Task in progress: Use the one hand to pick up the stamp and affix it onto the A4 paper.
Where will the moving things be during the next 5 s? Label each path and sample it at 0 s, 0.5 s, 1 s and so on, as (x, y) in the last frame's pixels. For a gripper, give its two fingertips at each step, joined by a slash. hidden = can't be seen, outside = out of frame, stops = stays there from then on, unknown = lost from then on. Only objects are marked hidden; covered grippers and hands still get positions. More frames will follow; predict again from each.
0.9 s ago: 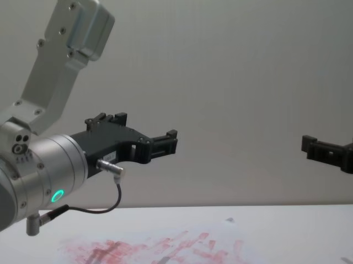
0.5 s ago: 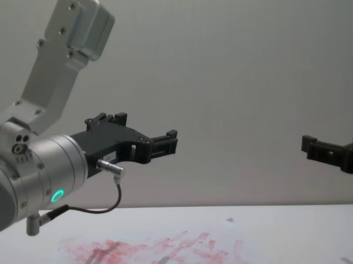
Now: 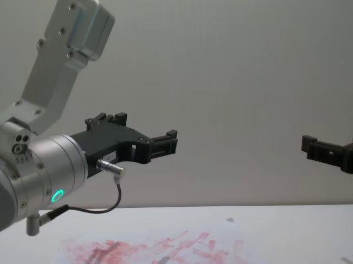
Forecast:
right gripper: (306, 143)/(352, 129) (306, 144)/(352, 130) (321, 174)/(352, 160) (336, 204)/(352, 190) (351, 234)/(352, 220) outside outside outside outside outside outside

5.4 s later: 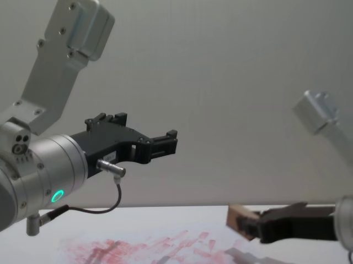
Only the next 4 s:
wooden block stamp: (243, 222) (223, 248) (216, 242) (234, 200) (292, 188) (352, 204) hidden hidden hidden
red-stained white paper: (160, 254) (156, 256) (152, 251) stops
right gripper: (240, 223)/(255, 217) (220, 250)/(235, 243) (213, 244)/(228, 238) (231, 201)/(246, 196) (290, 189)/(299, 184) (352, 206)/(352, 200) outside outside outside

